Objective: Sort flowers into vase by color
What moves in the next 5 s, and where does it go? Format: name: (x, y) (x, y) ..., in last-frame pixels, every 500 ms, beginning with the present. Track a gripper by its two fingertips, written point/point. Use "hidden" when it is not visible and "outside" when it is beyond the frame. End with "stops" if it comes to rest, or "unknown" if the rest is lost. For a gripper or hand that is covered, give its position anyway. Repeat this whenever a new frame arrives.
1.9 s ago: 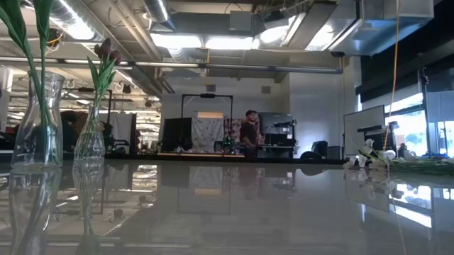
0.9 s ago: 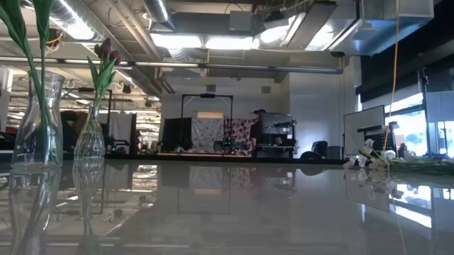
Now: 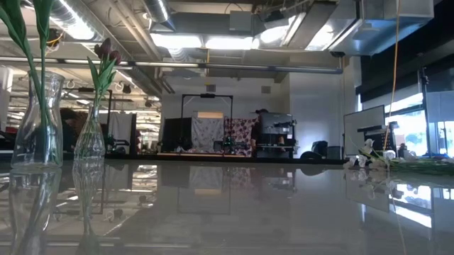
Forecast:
robot's right gripper: outside outside outside outside outside outside outside outside outside outside outside/(199, 0)

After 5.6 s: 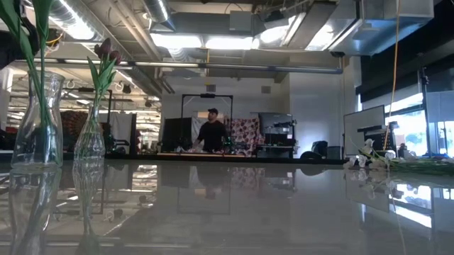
white flower bunch: (394, 161) (394, 161) (394, 161) (394, 161) (394, 161) (394, 161) (394, 161) (394, 161) (394, 161) (394, 161) (366, 143)
robot's right gripper: outside/(201, 2) outside/(201, 2) outside/(207, 7) outside/(208, 8) outside/(208, 8) (185, 0)/(204, 20) (212, 21)/(230, 34) (282, 67)/(298, 66) (380, 132)/(393, 123) outside (449, 170)/(449, 170)

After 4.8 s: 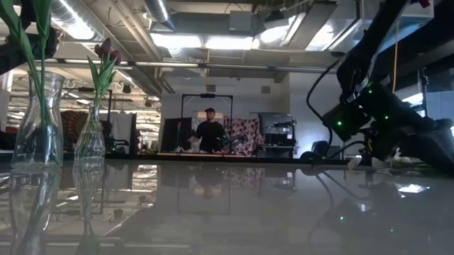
white flower bunch: (394, 161) (323, 115) (231, 28) (211, 84) (191, 140) (155, 177) stops
robot's right gripper: outside (350, 134)/(351, 134) (221, 37)/(222, 37) (180, 70)/(181, 73) (165, 59)/(188, 89) outside outside outside outside/(92, 1) outside/(108, 28) outside/(116, 43)

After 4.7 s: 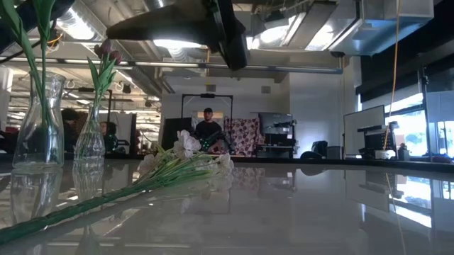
white flower bunch: (155, 178) (155, 178) (155, 178) (155, 178) (155, 178) (155, 178) (155, 178) (155, 178) (155, 178) (170, 172) (158, 154)
robot's right gripper: outside/(114, 39) outside/(115, 45) outside/(116, 47) outside/(117, 51) outside/(118, 52) outside/(118, 55) (80, 14)/(134, 79) (141, 83)/(183, 111) (164, 126)/(206, 143) (160, 181)/(196, 182) (169, 172)/(172, 172)

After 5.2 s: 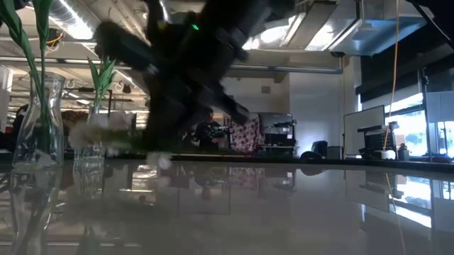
white flower bunch: (135, 140) (124, 8) hidden hidden hidden hidden hidden hidden hidden hidden hidden
robot's right gripper: (150, 143)/(152, 144) (135, 25)/(135, 25) outside outside outside outside outside outside outside outside outside

